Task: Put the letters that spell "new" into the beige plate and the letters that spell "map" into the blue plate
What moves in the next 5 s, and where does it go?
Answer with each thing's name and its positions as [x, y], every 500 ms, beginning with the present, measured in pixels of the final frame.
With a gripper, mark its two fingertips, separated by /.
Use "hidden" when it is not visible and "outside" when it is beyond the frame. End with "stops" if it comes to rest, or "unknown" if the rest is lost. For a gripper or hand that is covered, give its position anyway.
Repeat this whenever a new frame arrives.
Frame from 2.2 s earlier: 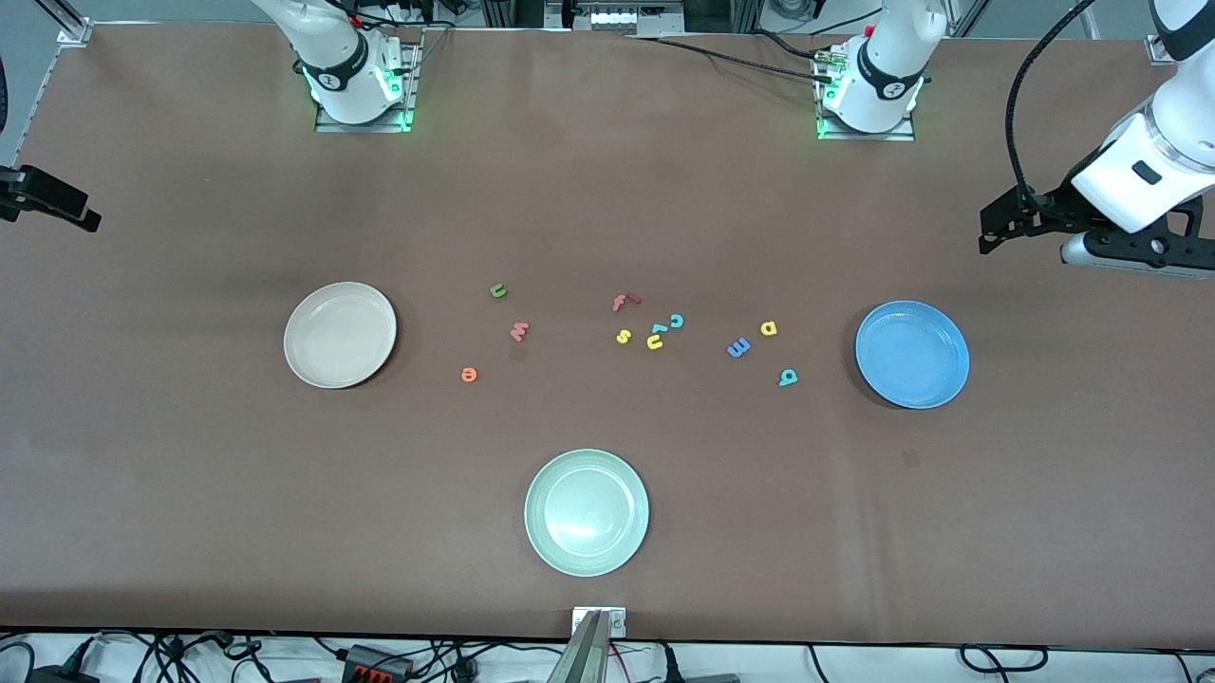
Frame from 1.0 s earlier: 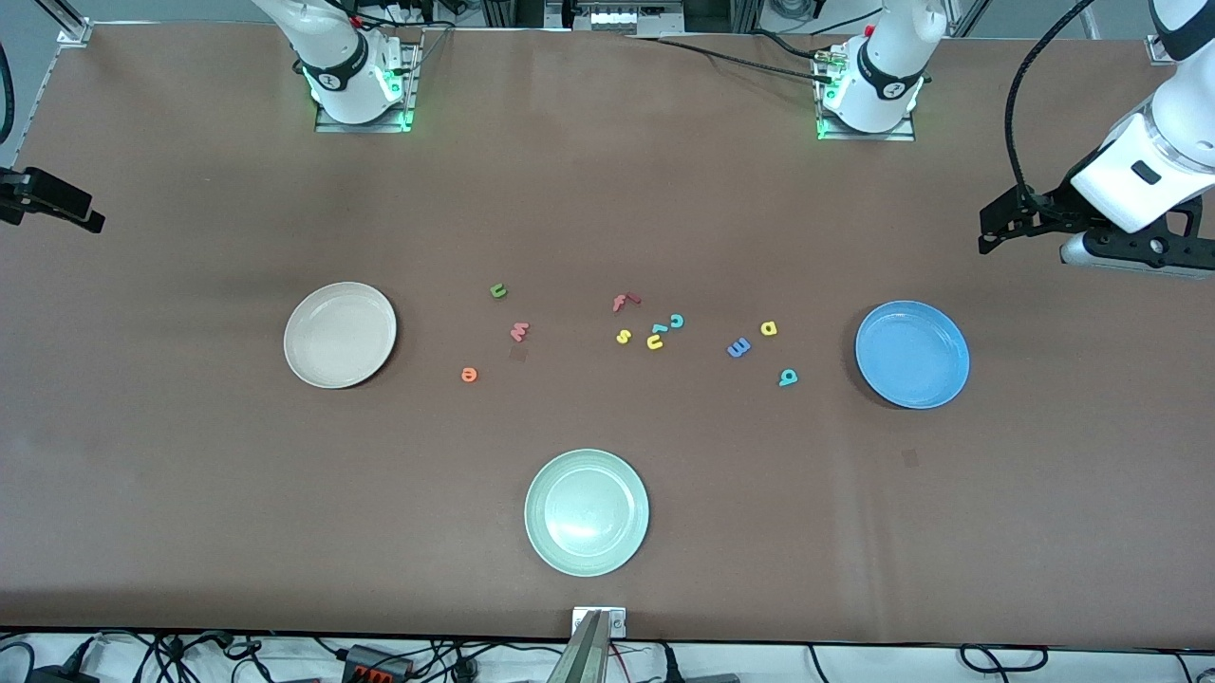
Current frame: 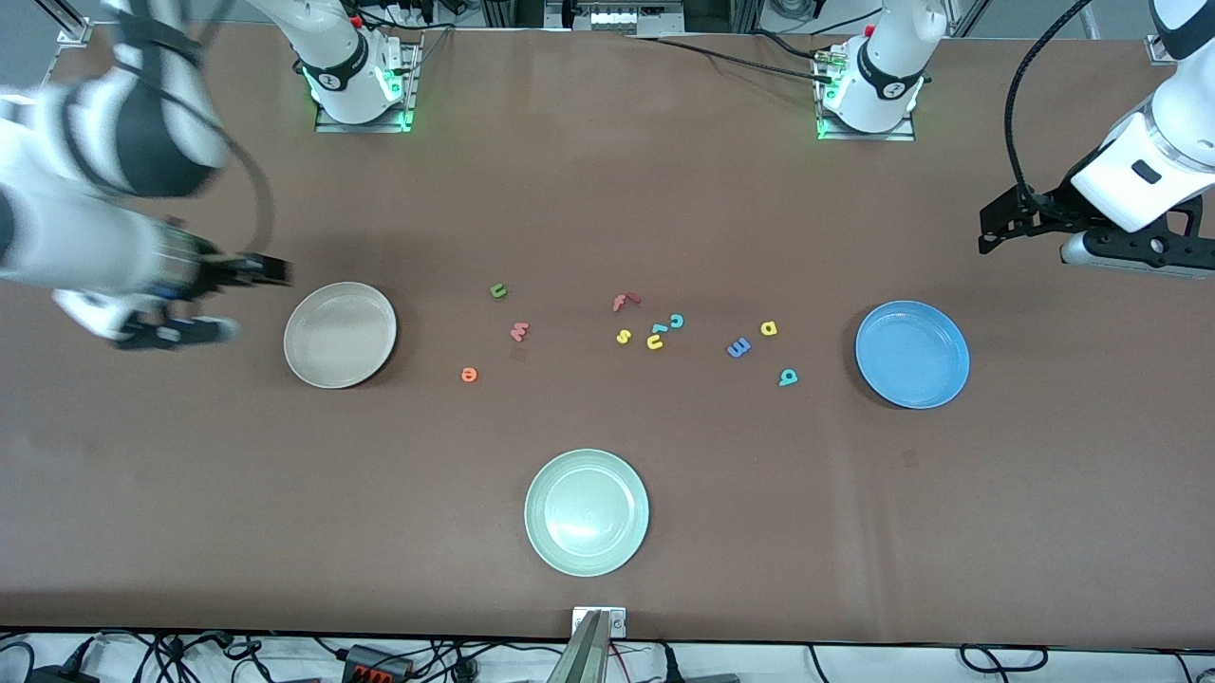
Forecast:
orange letter e: [469, 374] [469, 374] [469, 374] hidden hidden hidden hidden hidden hidden hidden [363, 328]
robot's left gripper: [983, 248]/[1058, 256] [982, 245]/[1056, 254] [931, 255]/[997, 265] [817, 317]/[873, 326] [718, 307]/[764, 332] [715, 316]/[754, 345] [725, 329]/[756, 356] [734, 341]/[745, 351] [809, 340]/[823, 349] [888, 337]/[901, 344] [874, 330]/[905, 348]
robot's right gripper: [216, 284]/[278, 278] [362, 329]/[419, 331] [425, 358]/[477, 362] [445, 368]/[491, 371] [452, 372]/[491, 375] [464, 375]/[482, 376] [442, 373]/[457, 374] [340, 327]/[356, 330] [351, 321]/[365, 324] [338, 323]/[386, 328] [438, 304]/[489, 300]

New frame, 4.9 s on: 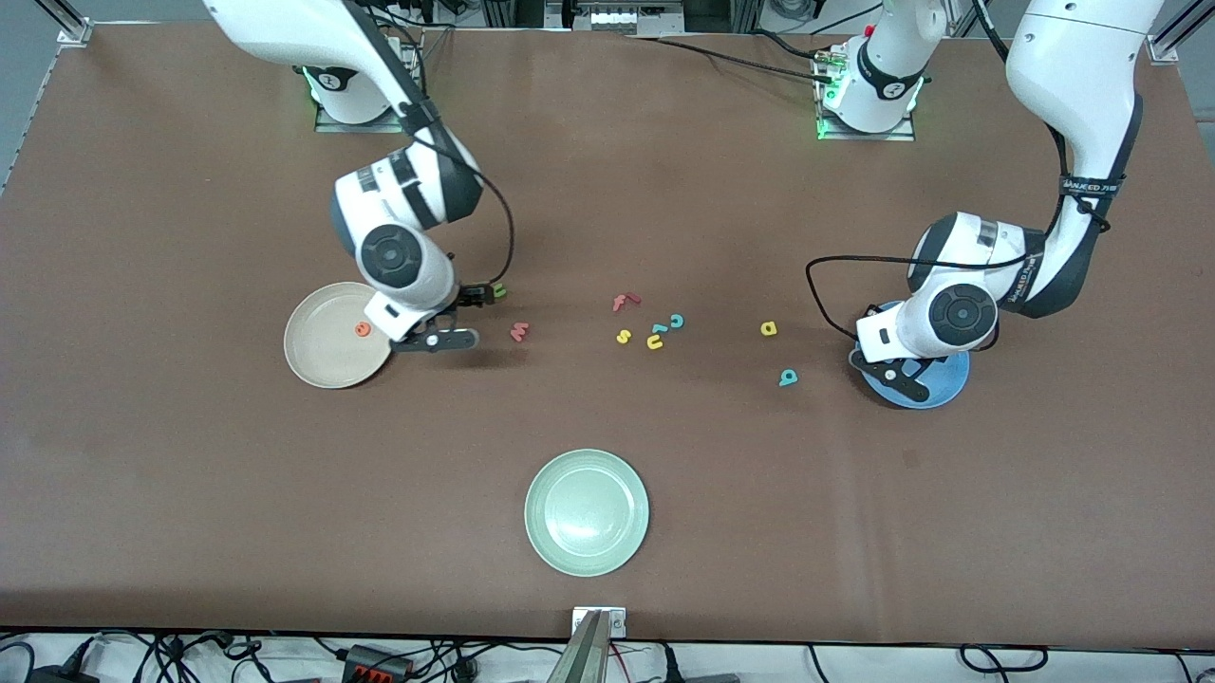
green letter n: [497, 290] hidden hidden hidden hidden hidden hidden hidden [330, 326] hidden [330, 326]
teal letter p: [788, 378] [788, 378] [788, 378] [788, 378] hidden hidden hidden hidden [917, 343] stops
robot's left gripper: [880, 330]/[905, 344] [812, 335]/[857, 369] [791, 350]/[818, 395] [774, 347]/[789, 392] [779, 358]/[788, 384] [789, 369]/[793, 383] [881, 342]/[889, 356] [906, 331]/[920, 348] [860, 301]/[900, 335] [767, 300]/[818, 304] [749, 314]/[797, 316]
robot's right gripper: [424, 305]/[475, 303] [471, 294]/[518, 286] [479, 294]/[513, 283] [485, 295]/[511, 287] [492, 294]/[505, 290] [417, 306]/[432, 304] [339, 313]/[353, 314] [319, 322]/[332, 323] [303, 337]/[344, 340] [385, 342]/[438, 343] [477, 327]/[523, 342]

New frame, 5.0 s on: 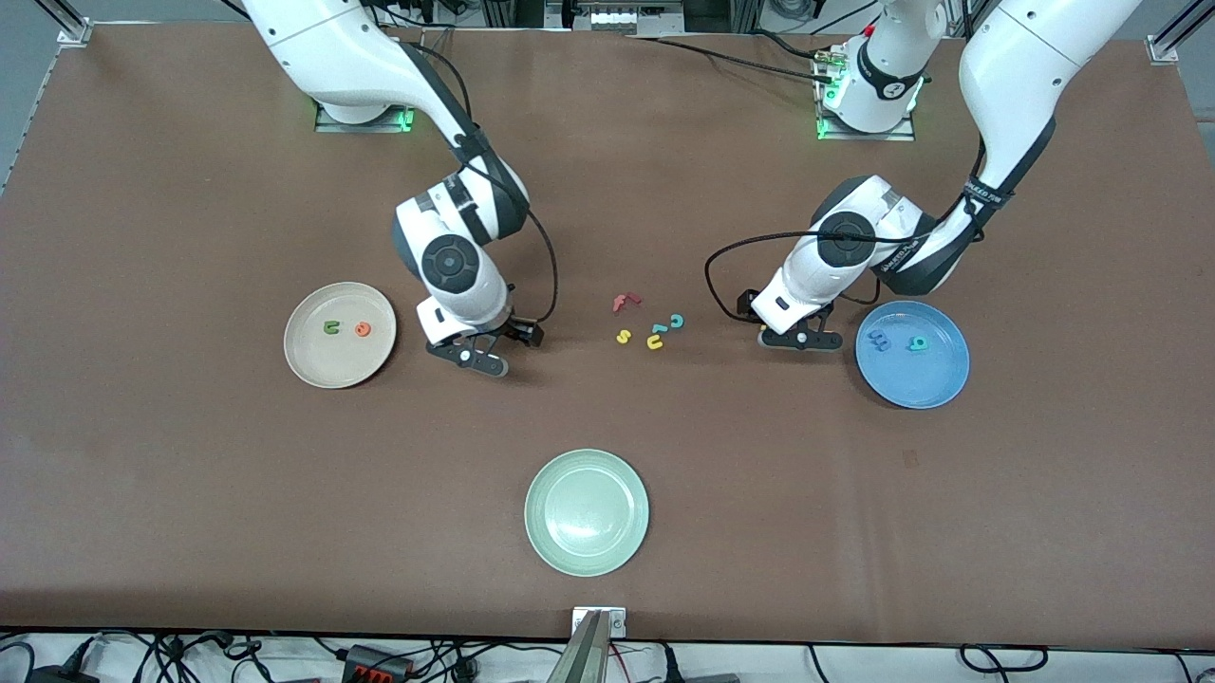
robot's left gripper: [750, 315]/[798, 317] [756, 322]/[785, 325] [760, 325]/[773, 326] [802, 326]/[817, 327] [899, 337]/[914, 342] [881, 345]/[920, 361] [902, 324]/[961, 346] [948, 278]/[1020, 295] [998, 257]/[1076, 261] [977, 265]/[1051, 270] [979, 256]/[1053, 263]
robot's right gripper: [480, 326]/[526, 341] [503, 327]/[536, 341] [514, 331]/[527, 336] [496, 330]/[509, 335] [364, 315]/[378, 319] [349, 305]/[363, 308] [351, 313]/[369, 317] [319, 316]/[369, 326] [218, 300]/[279, 315] [114, 304]/[181, 317] [9, 280]/[84, 286]

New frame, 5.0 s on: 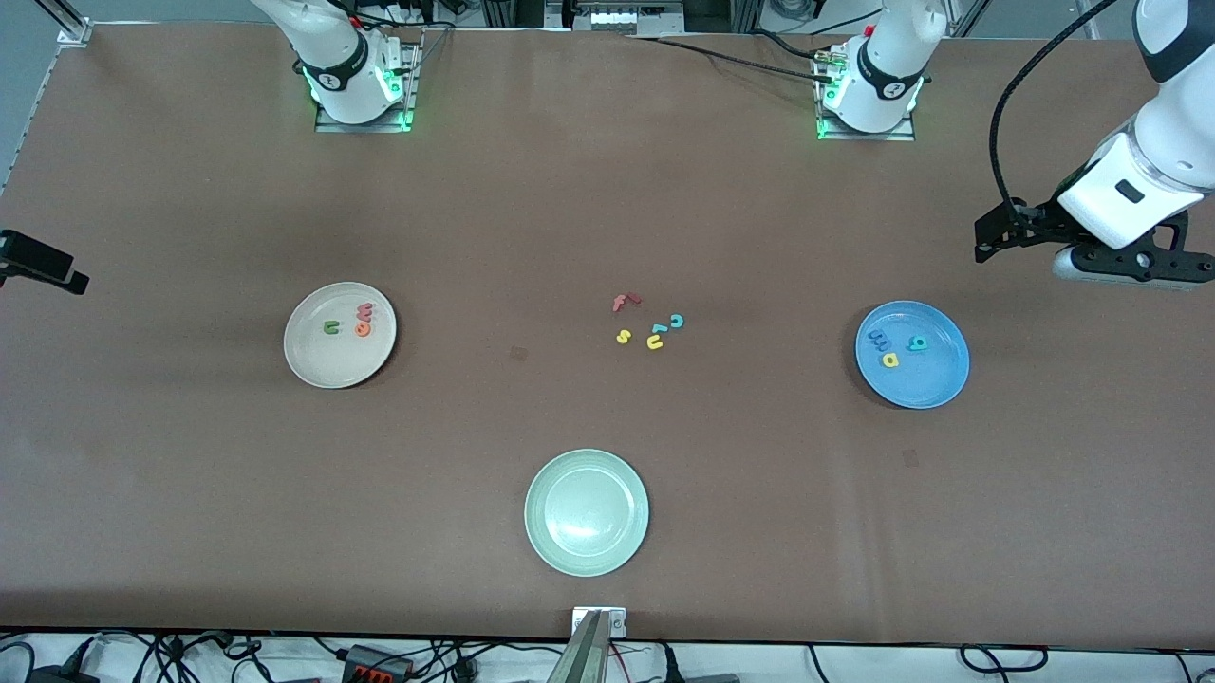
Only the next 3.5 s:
robot's right gripper: [8, 281]/[83, 287] [35, 257]/[113, 261] [48, 221]/[123, 226] [52, 223]/[127, 227] [51, 223]/[127, 227] [60, 228]/[134, 231] [69, 235]/[142, 239] [70, 236]/[143, 239]

